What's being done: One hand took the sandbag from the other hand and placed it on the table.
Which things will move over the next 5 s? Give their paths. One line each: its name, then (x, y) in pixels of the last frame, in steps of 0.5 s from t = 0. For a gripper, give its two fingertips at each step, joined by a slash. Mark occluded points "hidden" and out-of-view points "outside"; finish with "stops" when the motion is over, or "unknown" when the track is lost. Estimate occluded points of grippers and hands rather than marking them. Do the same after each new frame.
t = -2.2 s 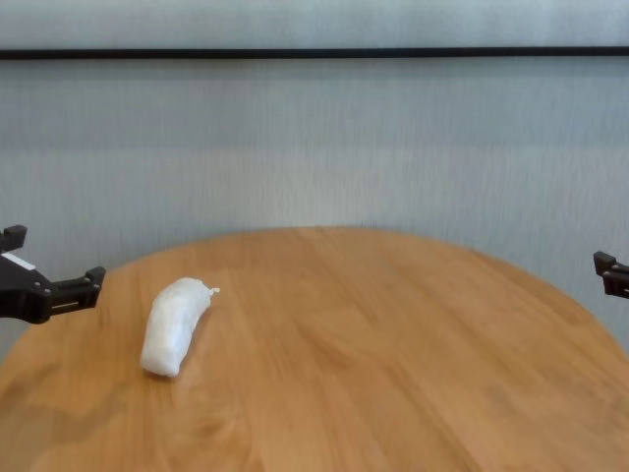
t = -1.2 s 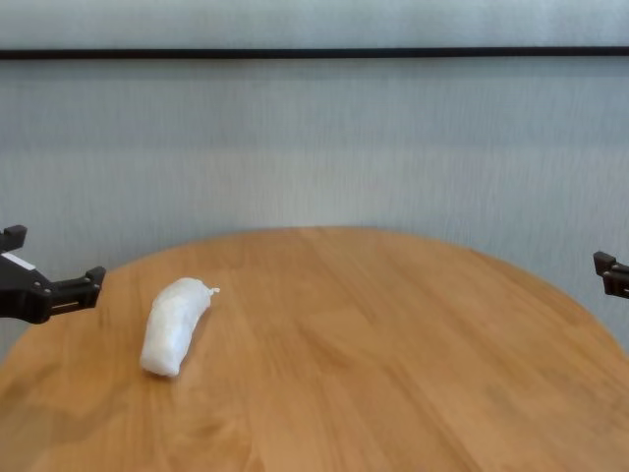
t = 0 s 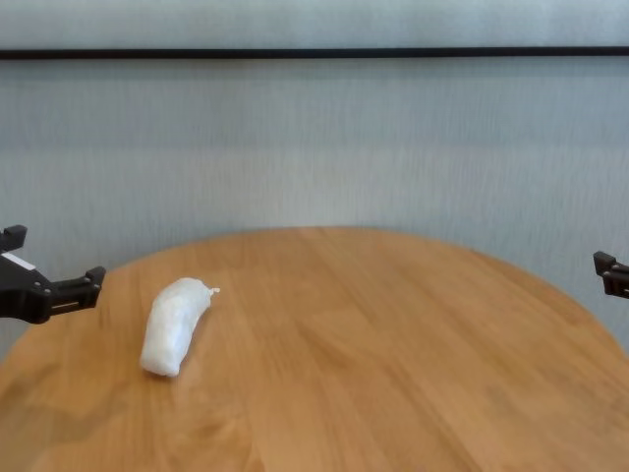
robot's left gripper: (32, 220)/(104, 259) (32, 220)/(104, 259) (32, 220)/(104, 259) (32, 221)/(105, 259) (46, 225)/(115, 266) (67, 245)/(132, 288) (84, 272)/(149, 310) (99, 279)/(166, 306) (114, 280)/(182, 301) (131, 285)/(199, 306) (135, 295)/(202, 315)

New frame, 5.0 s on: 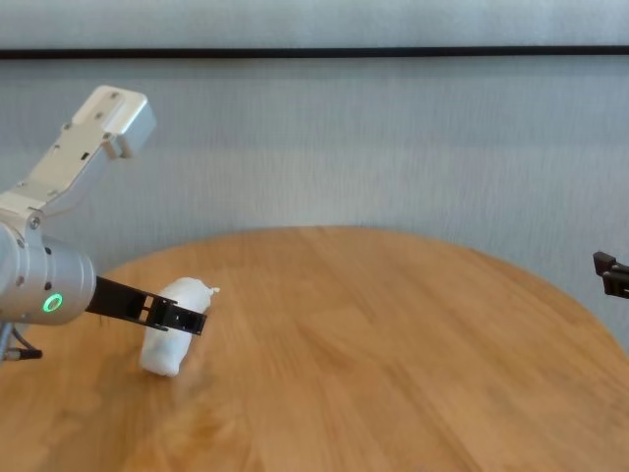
robot's left gripper: (135, 295)/(202, 315) (135, 307)/(201, 327) (137, 316)/(201, 336) (140, 318)/(203, 338) (136, 315)/(198, 338) (137, 314)/(195, 337) (145, 318)/(187, 334) (152, 320)/(180, 331) stops

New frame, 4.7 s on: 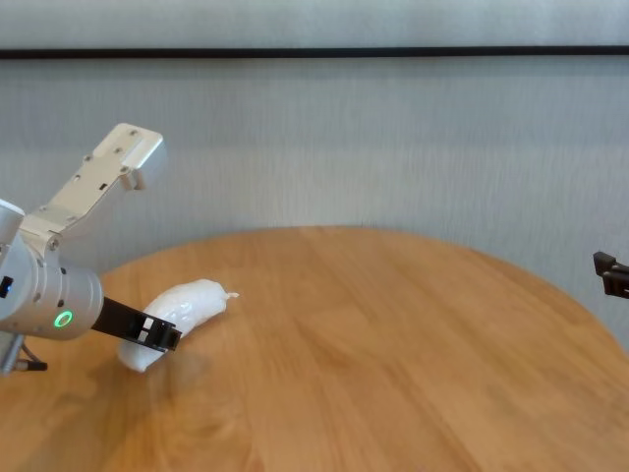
white sandbag: (172, 320) (175, 318) (193, 278) (214, 240) (247, 203) (252, 198) (251, 201) (250, 203) (250, 203) (253, 193) (274, 179)
robot's left gripper: (154, 322)/(178, 330) (159, 316)/(183, 324) (175, 289)/(199, 296) (196, 245)/(220, 250) (221, 211)/(244, 215) (227, 205)/(250, 209) (226, 209)/(249, 213) (226, 210)/(249, 214) (226, 210)/(249, 215) (228, 202)/(251, 207) (246, 175)/(269, 180)

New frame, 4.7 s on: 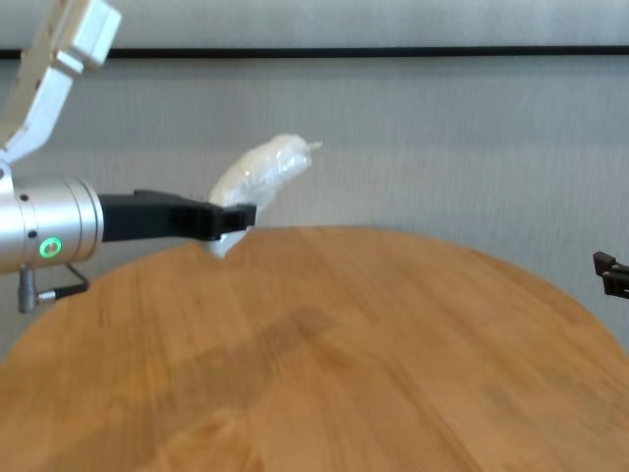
white sandbag: (255, 189) (287, 173) (320, 157) (341, 149) (345, 151) (349, 154) stops
robot's left gripper: (233, 192)/(256, 196) (259, 164)/(282, 170) (293, 151)/(315, 158) (316, 152)/(339, 160) (322, 158)/(345, 165) stops
robot's right gripper: (596, 260)/outside (596, 260)/outside (596, 260)/outside (596, 260)/outside (596, 260)/outside (596, 260)/outside (596, 260)/outside (590, 259)/outside (550, 253)/(621, 213) (530, 248)/(600, 207) (532, 248)/(603, 207)

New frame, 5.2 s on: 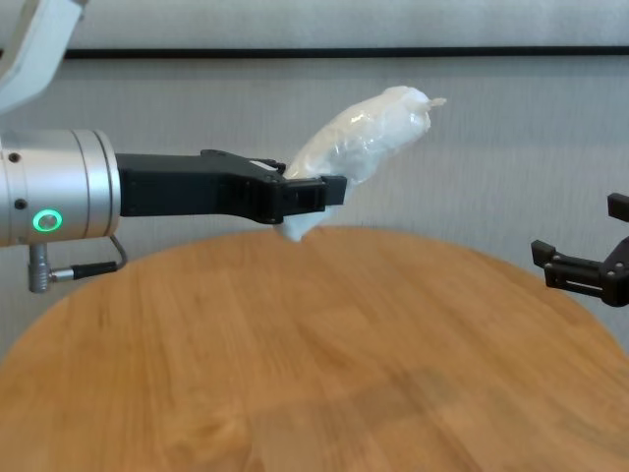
robot's right gripper: (533, 248)/(603, 207) (534, 249)/(604, 207) (524, 239)/(594, 199) (493, 219)/(561, 184) (462, 199)/(526, 176) (444, 177)/(498, 169) (451, 140)/(487, 154) (441, 116)/(463, 145) (403, 110)/(422, 146) (376, 106)/(394, 147) (363, 99)/(381, 146)

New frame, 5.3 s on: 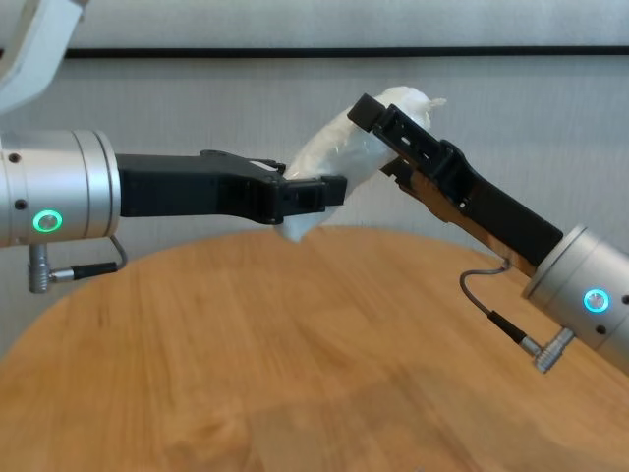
robot's right gripper: (357, 96)/(376, 144) (345, 92)/(365, 140) (339, 90)/(358, 136) (340, 94)/(357, 133) (343, 99)/(355, 128) (344, 100)/(356, 127) (344, 100)/(356, 127) (344, 101)/(356, 128) (342, 104)/(354, 131) (340, 106)/(351, 133) (336, 109)/(347, 136)

